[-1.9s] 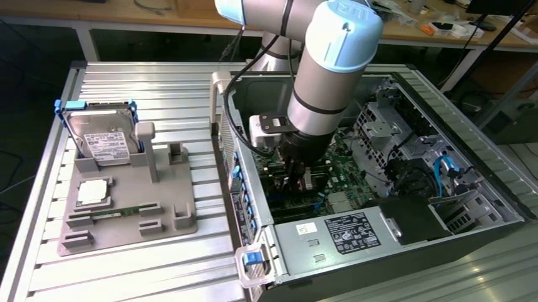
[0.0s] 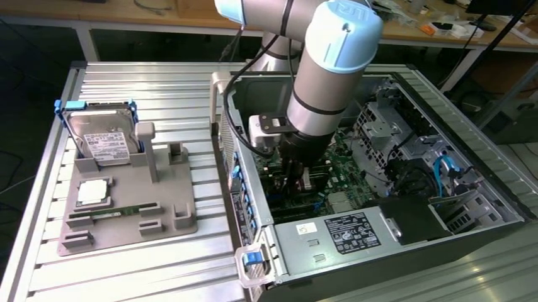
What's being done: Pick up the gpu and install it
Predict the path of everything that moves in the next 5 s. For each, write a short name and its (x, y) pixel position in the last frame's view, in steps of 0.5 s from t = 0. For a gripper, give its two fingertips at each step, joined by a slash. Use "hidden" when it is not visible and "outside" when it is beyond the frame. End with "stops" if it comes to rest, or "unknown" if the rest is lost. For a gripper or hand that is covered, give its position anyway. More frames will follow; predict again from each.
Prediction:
gripper: (287, 176)/(290, 192) (288, 173)/(292, 188) (290, 168)/(294, 183) (291, 162)/(296, 178) (293, 167)/(294, 173) (293, 170)/(293, 170) (293, 170)/(293, 170) (289, 170)/(289, 171) (284, 171)/(284, 171) stops

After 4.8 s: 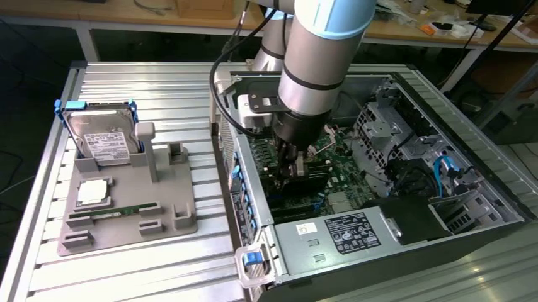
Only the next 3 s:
gripper: (282, 174)/(282, 174) (284, 170)/(284, 171) (286, 168)/(286, 168) (295, 167)/(295, 167) (303, 166)/(303, 167) stops

